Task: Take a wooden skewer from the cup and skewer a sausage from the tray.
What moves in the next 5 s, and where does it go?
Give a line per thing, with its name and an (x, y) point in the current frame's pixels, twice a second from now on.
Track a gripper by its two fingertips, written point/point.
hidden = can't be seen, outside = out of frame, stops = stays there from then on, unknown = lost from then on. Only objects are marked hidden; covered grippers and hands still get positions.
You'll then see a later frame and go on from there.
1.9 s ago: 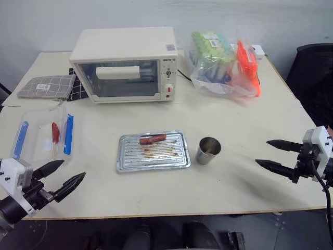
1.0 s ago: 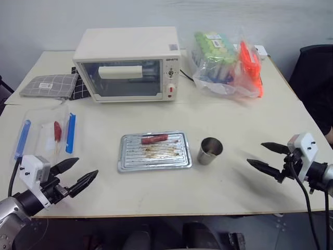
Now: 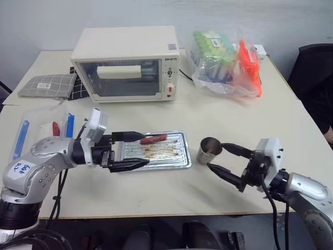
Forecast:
wooden skewer: (210, 154) (209, 153) (208, 151) (229, 114) (205, 105) (189, 104) (187, 98) (187, 96) (179, 90) (126, 104) (102, 118)
left gripper: (146, 136)/(150, 161) (149, 134)/(152, 159) (153, 132)/(156, 157) (154, 117)/(162, 142) (164, 107)/(175, 133) (167, 105)/(178, 128) (170, 105)/(178, 117) (175, 104)/(180, 108) (168, 99)/(172, 102) (119, 109)/(123, 112) (97, 122)/(100, 125)
right gripper: (220, 144)/(207, 164) (211, 144)/(202, 156) (205, 141)/(204, 146) (229, 98)/(227, 102) (208, 85)/(206, 88) (195, 83)/(193, 85) (194, 78)/(192, 80) (194, 76)/(192, 78) (193, 75)/(192, 79) (173, 97)/(171, 108) (161, 116)/(160, 126)

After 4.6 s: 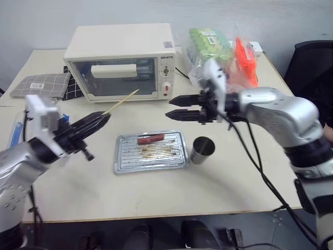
wooden skewer: (113, 108) (99, 121) (85, 134) (86, 133) (87, 132) (91, 132) (107, 133) (132, 138) (135, 137) stops
red sausage: (151, 139) (149, 140) (147, 140) (147, 140) (146, 140) (150, 136) (161, 131) (176, 131) (177, 131) (178, 134) (179, 134)
left gripper: (107, 112)/(111, 115) (94, 124)/(98, 127) (81, 136)/(84, 140) (82, 136)/(85, 139) (83, 134)/(87, 137) (86, 134)/(89, 137) (98, 135)/(101, 139) (120, 138)/(123, 143) (123, 137)/(126, 142) stops
right gripper: (169, 102)/(165, 115) (159, 119)/(158, 129) (150, 136)/(151, 144) (150, 136)/(151, 143) (150, 137)/(151, 143) (152, 133)/(154, 139) (161, 128)/(163, 134) (175, 128)/(177, 135) (176, 129)/(178, 135) (177, 132)/(179, 139) (178, 131)/(180, 138)

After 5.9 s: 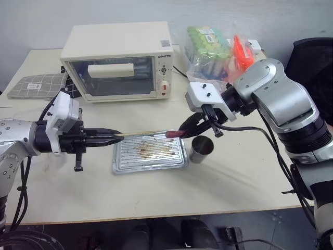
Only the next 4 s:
wooden skewer: (134, 134) (136, 135) (140, 136) (150, 138) (149, 137) (107, 129) (33, 125) (37, 138) (34, 148)
red sausage: (180, 133) (180, 133) (178, 136) (174, 138) (168, 134) (126, 119) (44, 110) (43, 124) (37, 136)
left gripper: (122, 133)/(124, 138) (124, 135)/(126, 139) (128, 135)/(130, 140) (138, 137)/(140, 142) (138, 135)/(140, 140) (97, 131)/(101, 135) (24, 133)/(28, 135) (9, 138)/(13, 144) outside
right gripper: (178, 131)/(181, 137) (178, 131)/(181, 137) (176, 133)/(178, 140) (174, 135)/(176, 143) (173, 129)/(175, 138) (173, 104)/(175, 122) (170, 90)/(174, 117) (170, 87)/(173, 113) (171, 86)/(173, 112)

